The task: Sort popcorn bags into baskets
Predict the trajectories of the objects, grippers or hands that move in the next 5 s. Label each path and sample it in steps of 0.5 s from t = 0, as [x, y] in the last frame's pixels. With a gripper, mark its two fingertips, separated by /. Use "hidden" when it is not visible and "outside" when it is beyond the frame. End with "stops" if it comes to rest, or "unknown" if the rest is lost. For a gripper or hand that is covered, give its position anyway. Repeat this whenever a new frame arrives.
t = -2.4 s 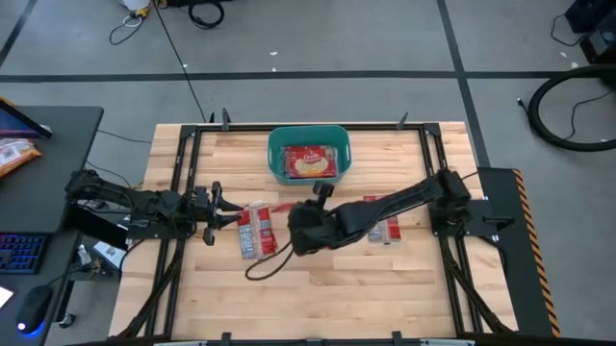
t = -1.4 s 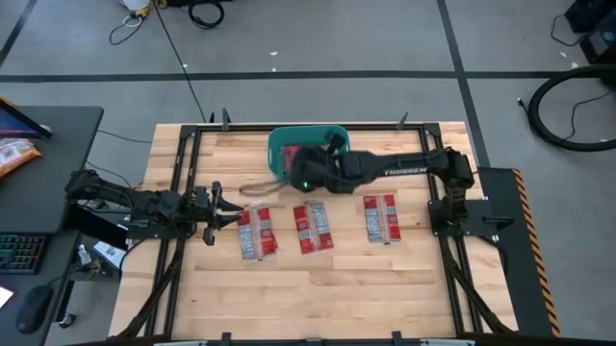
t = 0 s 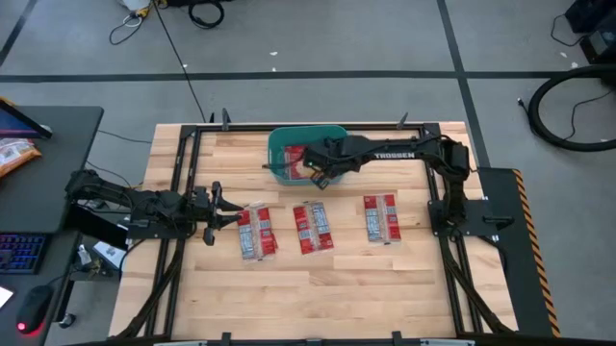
red popcorn bag: [382, 219] [382, 219] [382, 219] [382, 219] [382, 219] [382, 219] [381, 219] [376, 218] [372, 217] [355, 220] [345, 221]
robot's right gripper: [329, 168]/[334, 163] [313, 208]/[316, 201] [344, 234]/[348, 227] [380, 231]/[385, 223] [393, 224]/[401, 220] [390, 224]/[398, 220] [391, 225]/[398, 221] [390, 225]/[396, 223] [385, 221]/[385, 221] [368, 214]/[368, 214] [350, 208]/[350, 207]

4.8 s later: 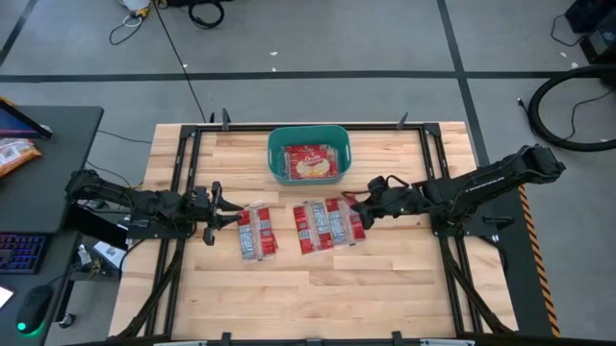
red popcorn bag: [346, 221] [343, 220] [343, 219] [343, 218] [343, 214] [342, 210] [342, 209] [341, 207] [341, 205] [341, 206] [337, 212]
robot's right gripper: [351, 208]/[351, 208] [347, 220]/[347, 219] [344, 247]/[345, 242] [350, 251]/[351, 237] [353, 241]/[352, 232] [351, 235]/[351, 235] [351, 240]/[352, 235] [350, 237]/[350, 227] [346, 229]/[346, 223] [347, 225]/[347, 224] [341, 216]/[341, 216]

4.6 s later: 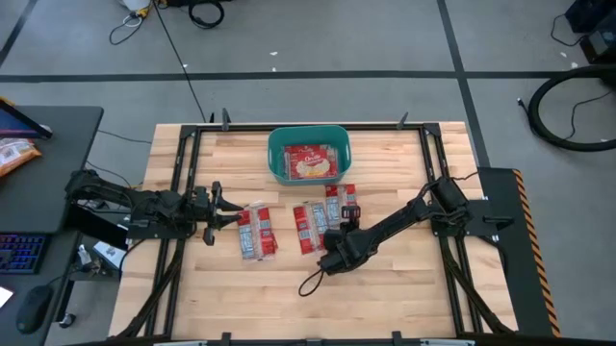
red popcorn bag: [342, 207] [335, 213] [330, 217] [323, 201] [314, 176] [312, 164] stops
robot's right gripper: [346, 224]/[346, 224] [340, 214]/[340, 214] [334, 203]/[334, 203] [328, 183]/[328, 183] [314, 161]/[315, 161] [297, 150]/[297, 150] [317, 153]/[318, 152] [336, 163]/[341, 155] [309, 215]/[313, 207] [312, 229]/[318, 221] [333, 242]/[334, 231]

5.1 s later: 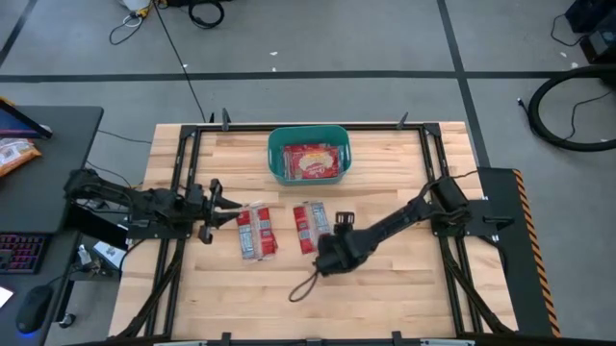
red popcorn bag: [313, 228] [308, 227] [302, 226] [299, 226] [297, 226] [297, 224] [298, 216] [303, 188] [307, 161] stops
robot's left gripper: [242, 207]/[241, 214] [257, 220]/[256, 226] [268, 231]/[268, 238] [277, 227]/[277, 234] [280, 230]/[281, 236] [279, 230]/[279, 236] [269, 223]/[269, 230] [263, 216]/[262, 224] [261, 217]/[261, 224] [259, 217]/[259, 224] [244, 240]/[243, 246]
robot's right gripper: [337, 241]/[338, 231] [336, 234]/[334, 225] [310, 241]/[307, 232] [317, 233]/[313, 225] [310, 231]/[306, 223] [303, 232]/[303, 231] [306, 220]/[306, 219] [313, 179]/[313, 179] [313, 169]/[313, 166] [308, 186]/[311, 176] [303, 234]/[304, 223]

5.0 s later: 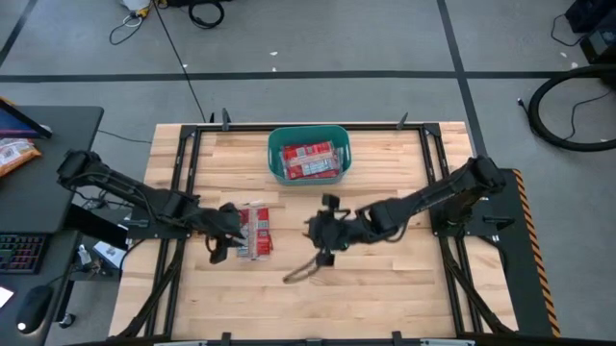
red popcorn bag: [253, 233] [259, 231] [282, 225] [282, 225] [285, 223] [285, 221] [281, 223] [294, 209] [308, 179] [309, 169] [309, 166]
robot's left gripper: [244, 240]/[243, 246] [241, 237]/[241, 244] [273, 240]/[273, 247] [269, 229]/[267, 237] [272, 221]/[269, 232] [275, 222]/[272, 230] [273, 225]/[272, 226] [288, 221]/[288, 222] [296, 163]/[296, 164] [303, 158]/[305, 168] [271, 230]/[267, 240]
robot's right gripper: [303, 234]/[304, 223] [302, 243]/[303, 233] [301, 244]/[302, 234] [309, 229]/[311, 219] [303, 229]/[306, 221] [297, 239]/[298, 230] [298, 240]/[299, 231] [340, 208]/[345, 200] [350, 212]/[356, 204] stops

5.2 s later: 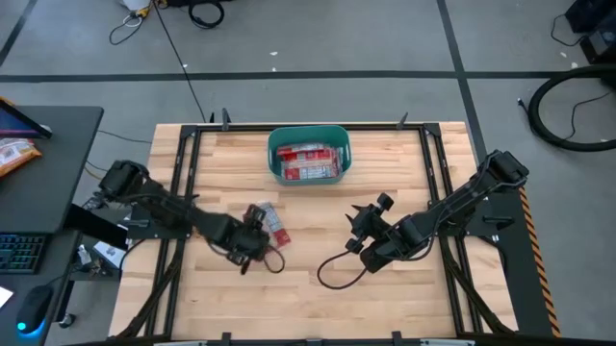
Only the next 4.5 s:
red popcorn bag: [267, 229] [268, 228] [279, 225] [292, 215] [304, 183] [313, 161] [309, 173] [308, 173] [307, 168] [306, 164]
robot's left gripper: [260, 228]/[255, 238] [257, 226]/[252, 235] [256, 231]/[256, 231] [282, 212]/[282, 212] [296, 158]/[296, 158] [298, 160]/[299, 167] [278, 188]/[278, 195] [277, 208]/[277, 215] [271, 214]/[271, 221] [268, 221]/[267, 228]
robot's right gripper: [346, 214]/[352, 206] [345, 215]/[351, 207] [345, 215]/[351, 207] [346, 217]/[351, 208] [345, 216]/[351, 208] [345, 216]/[351, 208] [341, 221]/[346, 213] [320, 224]/[324, 215] [309, 205]/[312, 198] [309, 176]/[312, 168]

